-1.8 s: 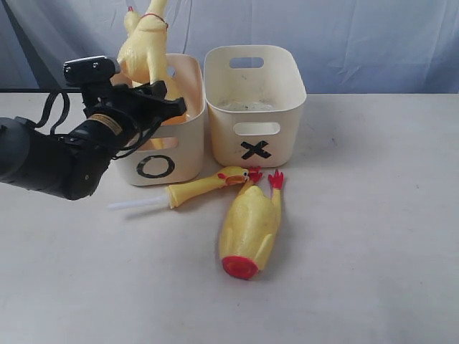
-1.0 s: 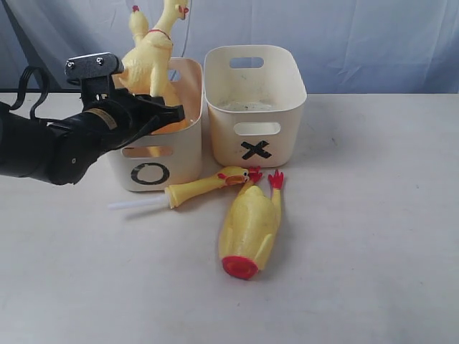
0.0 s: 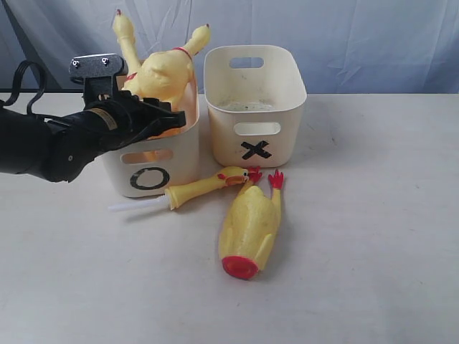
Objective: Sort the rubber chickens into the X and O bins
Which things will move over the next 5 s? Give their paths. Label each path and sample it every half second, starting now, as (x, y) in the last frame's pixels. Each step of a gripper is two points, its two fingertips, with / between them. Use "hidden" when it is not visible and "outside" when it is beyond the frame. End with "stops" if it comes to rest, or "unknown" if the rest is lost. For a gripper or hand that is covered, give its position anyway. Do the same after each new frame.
robot's left gripper: (158, 113)/(178, 113) (155, 110)/(180, 113) (143, 98)/(177, 103) (113, 65)/(151, 71) (94, 47)/(95, 48) outside outside outside outside (50, 215)/(54, 219) (91, 190)/(110, 224)
robot's right gripper: outside outside outside outside outside outside outside outside (453, 198)/(453, 198) (420, 202)/(420, 202) (412, 209)/(412, 209)

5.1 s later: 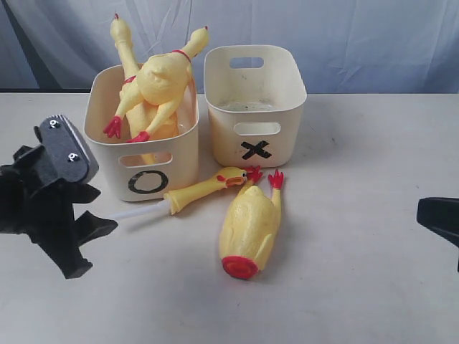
rubber chicken head with white tube: (191, 193) (191, 193) (191, 193) (191, 193) (191, 193) (193, 194) (195, 197) (198, 198) (198, 193) (186, 191) (193, 204)
robot's left gripper: (99, 194)/(116, 227) (117, 216)/(124, 250) (122, 207)/(130, 238) (128, 206)/(135, 232) (133, 205)/(139, 230) (133, 216)/(138, 241) (134, 223)/(136, 231) (139, 221)/(141, 228) (143, 206)/(146, 214) (140, 189)/(143, 197) (143, 207)/(145, 214)

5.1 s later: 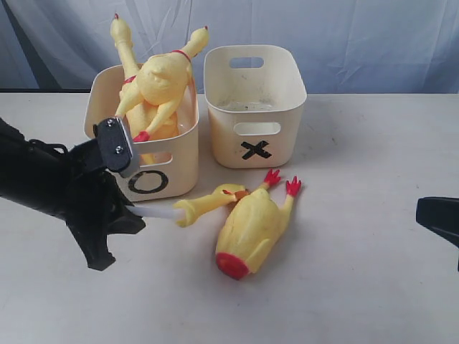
rubber chicken head with white tube: (196, 207) (205, 220) (204, 224) (204, 223) (206, 220) (207, 217) (196, 195) (203, 166) (217, 96) (230, 54) (250, 42)
headless rubber chicken body: (253, 228) (255, 229) (257, 230) (258, 231) stops
robot's left gripper: (143, 218)/(145, 225) (144, 258)/(145, 264) (141, 261)/(146, 284) (167, 229)/(177, 259) (188, 241)/(193, 253) (185, 231)/(190, 242) (176, 203)/(182, 215) (178, 177)/(185, 189) (195, 93)/(207, 100) (218, 68)/(231, 71) (240, 61)/(252, 63)

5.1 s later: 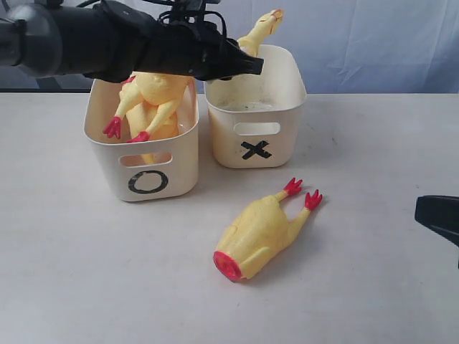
rubber chicken head with white tube: (253, 40) (255, 64) (256, 100) (257, 115) stops
robot's left gripper: (241, 60)/(253, 63) (245, 72)/(256, 74) (239, 73)/(262, 77) (264, 64)/(276, 72) (203, 158)/(204, 158) (129, 159)/(129, 159) (45, 201)/(46, 202) (22, 192)/(22, 192) stops
robot's right gripper: (410, 207)/(410, 207) (410, 207)/(410, 207) (410, 207)/(410, 207) (410, 207)/(410, 207) (405, 209)/(405, 209) (375, 183)/(375, 183) (320, 173)/(320, 173) (259, 185)/(296, 183) (241, 200)/(281, 196) (239, 218)/(278, 217) (239, 222)/(272, 221)

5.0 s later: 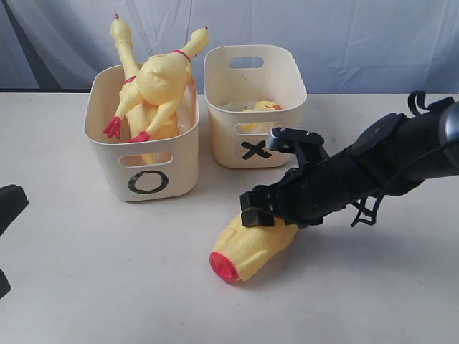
rubber chicken head with white tube: (257, 115) (257, 115) (257, 115) (257, 115) (257, 115) (257, 117) (257, 123) stops
headless rubber chicken body: (260, 236) (237, 218) (233, 140) (251, 71) (251, 49) (258, 61) (269, 96) (271, 102) stops
robot's right gripper: (238, 222)/(272, 222) (219, 207)/(250, 210) (203, 121)/(235, 127) (267, 29)/(301, 38) (248, 21)/(279, 11) (239, 47)/(273, 24) (237, 40)/(278, 14) (250, 25)/(251, 24) (244, 33)/(245, 32) (244, 33)/(245, 32) outside

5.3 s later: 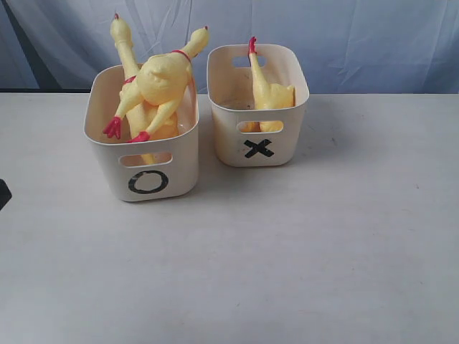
robot's left gripper: (4, 186)/(4, 187) outside outside outside outside outside stops

